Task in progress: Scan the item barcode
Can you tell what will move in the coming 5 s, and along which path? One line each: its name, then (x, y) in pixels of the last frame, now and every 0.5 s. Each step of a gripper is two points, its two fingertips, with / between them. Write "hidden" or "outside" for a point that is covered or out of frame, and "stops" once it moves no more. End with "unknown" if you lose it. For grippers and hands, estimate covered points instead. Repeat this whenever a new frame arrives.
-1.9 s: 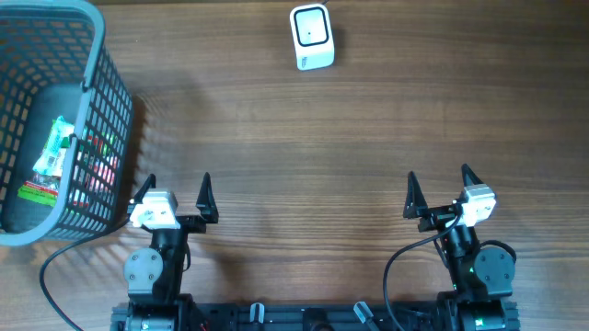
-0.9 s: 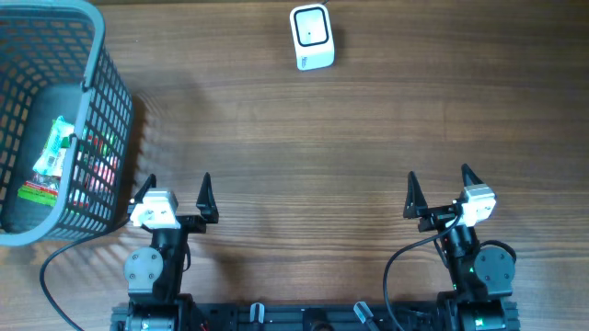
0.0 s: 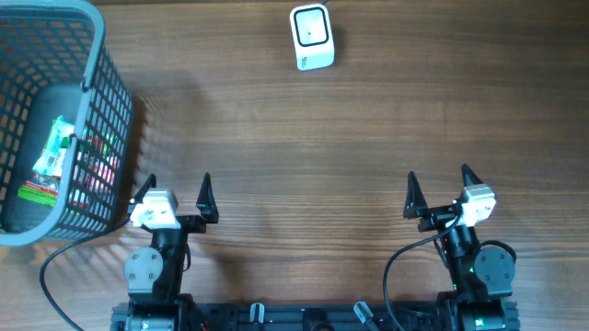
robot's left gripper: (156, 176)/(204, 175) (156, 176)/(204, 175) (158, 179)/(206, 178) (106, 157)/(172, 156) (54, 92)/(124, 87) outside/(24, 112) (14, 140)/(58, 131) (47, 149)/(83, 145) (67, 163)/(97, 159) (67, 161)/(97, 157) (70, 159)/(94, 156)

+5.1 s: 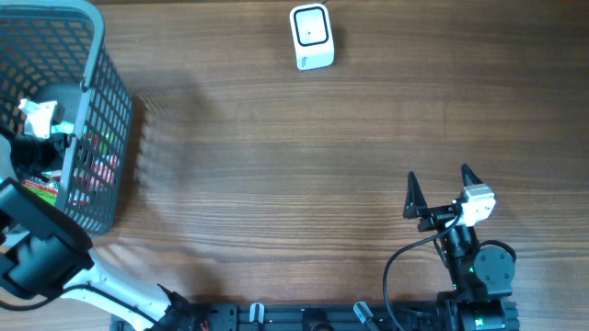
green-lidded jar: (77, 145) hidden (144, 104) (267, 143) (339, 172) (350, 178) (353, 181) (353, 181) (350, 178) stops
robot's left gripper: (67, 157)/(91, 154) outside (104, 89)/(142, 91) (261, 138)/(288, 139) (339, 171)/(363, 175) (332, 168)/(374, 175) (344, 173)/(371, 179) (337, 172)/(365, 171) (329, 160)/(372, 161) (158, 38)/(217, 24) outside

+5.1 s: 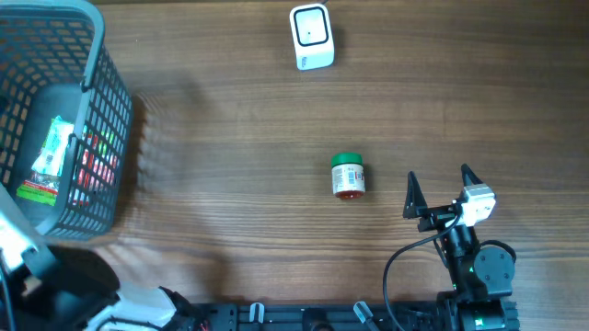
green bag with clear window: (63, 171) (63, 171) (63, 171) (62, 173) (61, 174) (61, 174) (63, 172) (63, 172) (63, 172) (63, 170) (31, 119)
red stick sachet: (85, 171) (85, 171) (85, 171) (82, 175) (77, 178) (77, 178) (77, 178) (77, 178) (77, 178) (75, 174) (39, 130)
robot's left gripper: outside (23, 128)/(71, 117) (54, 142)/(100, 138) (48, 156)/(95, 153) (36, 164)/(85, 158) (32, 164)/(81, 157) (36, 172)/(77, 160) (34, 172)/(79, 158) (47, 171)/(92, 162) (67, 165)/(70, 164) (14, 116)/(18, 115)

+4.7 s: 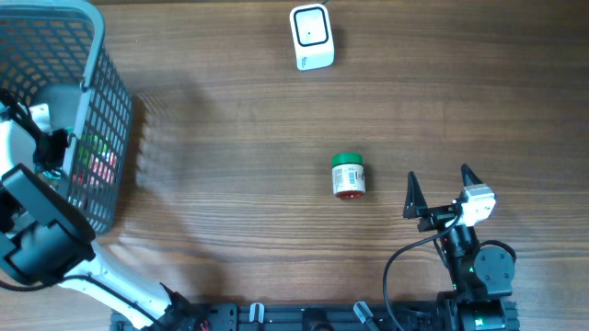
green bag with clear window: (63, 169) (10, 86) (125, 81) (254, 157) (280, 176) stops
mint-colored packet: (53, 153) hidden (118, 28) (247, 121) (280, 144) stops
red stick sachet: (74, 171) (16, 103) (136, 109) (266, 158) (306, 184) (320, 188) stops
small pink pack: (103, 168) (99, 167) (98, 166) (98, 166) (98, 166) (98, 166) (98, 166) (98, 166) (92, 165) (85, 163) (78, 162)
robot's left gripper: (62, 160)/(65, 160) outside (85, 36)/(91, 35) (263, 138)/(267, 137) (269, 153)/(301, 148) (230, 91)/(273, 90) outside (27, 153)/(69, 127) (70, 180)/(106, 157) (71, 179)/(99, 159) (41, 172)/(78, 144)

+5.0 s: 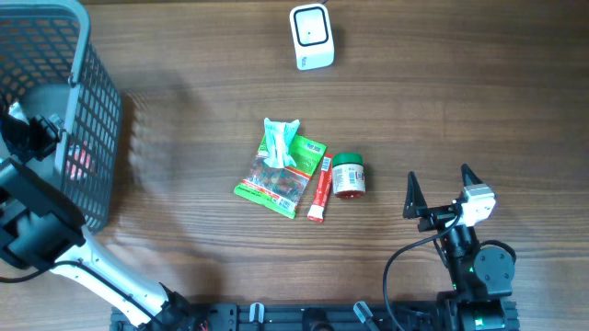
small pink pack: (78, 162) (68, 158) (55, 122) (133, 120) (202, 149) (221, 173) (225, 181) hidden hidden hidden (240, 155)
robot's left gripper: (41, 172)/(78, 144) (73, 169)/(92, 157) outside (143, 107)/(161, 101) (214, 167)/(231, 165) (220, 172)/(238, 170) (213, 158)/(234, 156) (230, 178)/(239, 179) (226, 178)/(234, 180) (230, 178)/(230, 178) (232, 150)/(232, 150)

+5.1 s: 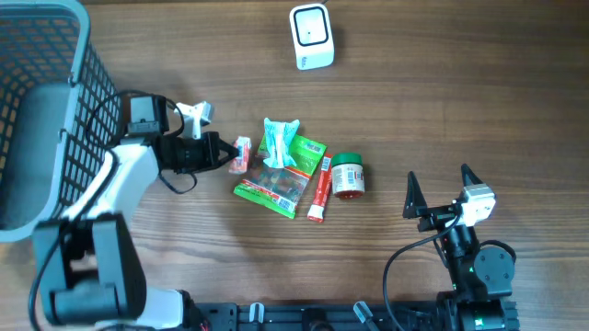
robot's left gripper: (237, 153)/(237, 153) (232, 154)/(232, 154) (224, 152)/(229, 150) (213, 141)/(220, 139) (210, 134)/(219, 134) (152, 132)/(197, 126) stops
robot's right gripper: (411, 173)/(460, 165) (411, 173)/(460, 165) (411, 173)/(460, 165) (411, 173)/(460, 165) (411, 173)/(460, 165) (411, 173)/(460, 165) (411, 173)/(460, 165) (411, 173)/(460, 165) (411, 173)/(460, 165) (412, 175)/(458, 172) (428, 124)/(482, 130)

